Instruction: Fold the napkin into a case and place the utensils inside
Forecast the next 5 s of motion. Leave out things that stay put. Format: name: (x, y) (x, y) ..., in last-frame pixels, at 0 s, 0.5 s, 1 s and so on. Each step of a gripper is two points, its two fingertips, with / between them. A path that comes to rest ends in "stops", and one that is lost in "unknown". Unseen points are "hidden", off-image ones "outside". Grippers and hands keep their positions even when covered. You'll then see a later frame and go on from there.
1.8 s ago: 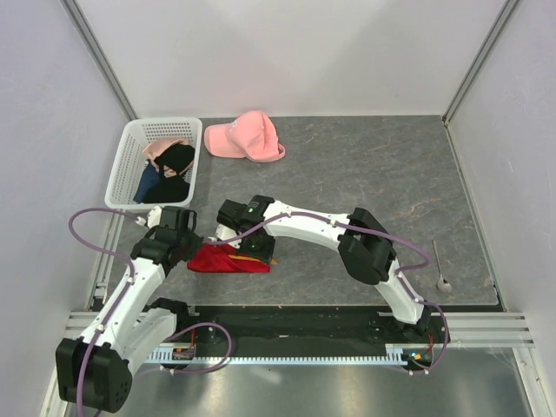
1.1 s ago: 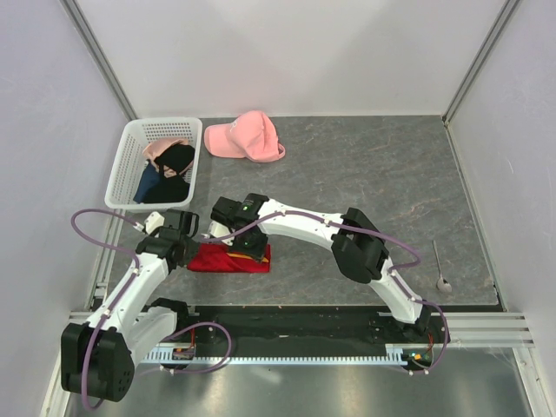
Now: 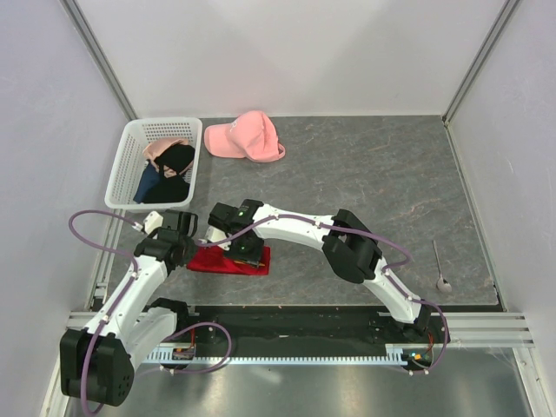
silver spoon: (440, 268) (440, 268) hidden (440, 268) (440, 268) (434, 272) (424, 267) (427, 268) (426, 266) (414, 261) (380, 246)
robot's left gripper: (192, 251)/(192, 251) (190, 243)/(190, 243) (206, 227)/(207, 226) (244, 228)/(248, 226) (254, 231)/(258, 229) (254, 231)/(258, 230) (252, 233)/(256, 232) (257, 230)/(261, 228) (259, 223)/(263, 222) (259, 223)/(263, 222) (278, 236)/(287, 235)
robot's right gripper: (256, 266)/(257, 261) (251, 271)/(258, 245) (302, 228)/(323, 210) (419, 229)/(442, 248) (427, 238)/(445, 260) (410, 238)/(423, 249) (367, 225)/(372, 228) (420, 240)/(429, 258) (429, 263)/(433, 279) (429, 266)/(429, 266) (385, 242)/(385, 242)

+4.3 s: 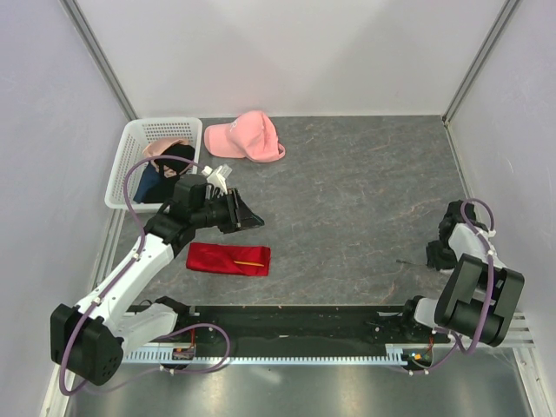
silver spoon: (424, 266) (390, 250) (349, 235) (321, 229) (307, 233) (295, 242) (286, 250) (282, 252) (264, 253) (258, 247) (251, 249)
robot's left gripper: (259, 223)/(263, 222) (269, 230)/(277, 228) (298, 245)/(309, 245) (308, 245)/(314, 245) (290, 245)/(290, 245) (278, 261)/(278, 261) (277, 267)/(277, 267) (274, 268)/(275, 268) (220, 233)/(222, 232) (200, 245)/(200, 245) (194, 245)/(194, 245)
robot's right gripper: (430, 267)/(430, 267) (396, 247)/(396, 247) (354, 230)/(354, 230) (320, 223)/(320, 223) (302, 216)/(317, 215) (306, 229)/(311, 225) (304, 232)/(306, 230) (302, 232)/(302, 232) (292, 243)/(292, 243) (282, 246)/(282, 246) (277, 247)/(277, 247)

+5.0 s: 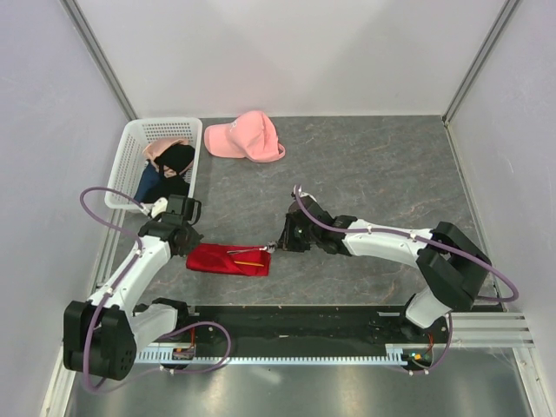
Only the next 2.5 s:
silver spoon: (252, 249) (245, 250) (234, 252) (229, 252) (231, 255) (232, 257)
robot's left gripper: (194, 245)/(194, 245) (194, 252)/(194, 252) (194, 254)/(194, 254) (193, 253)/(193, 253) (198, 246)/(198, 246) (217, 228)/(222, 224)
robot's right gripper: (277, 247)/(277, 247) (271, 248)/(271, 248) (259, 251)/(259, 251) (254, 252)/(254, 252) (253, 255)/(255, 255) (255, 256)/(266, 258)

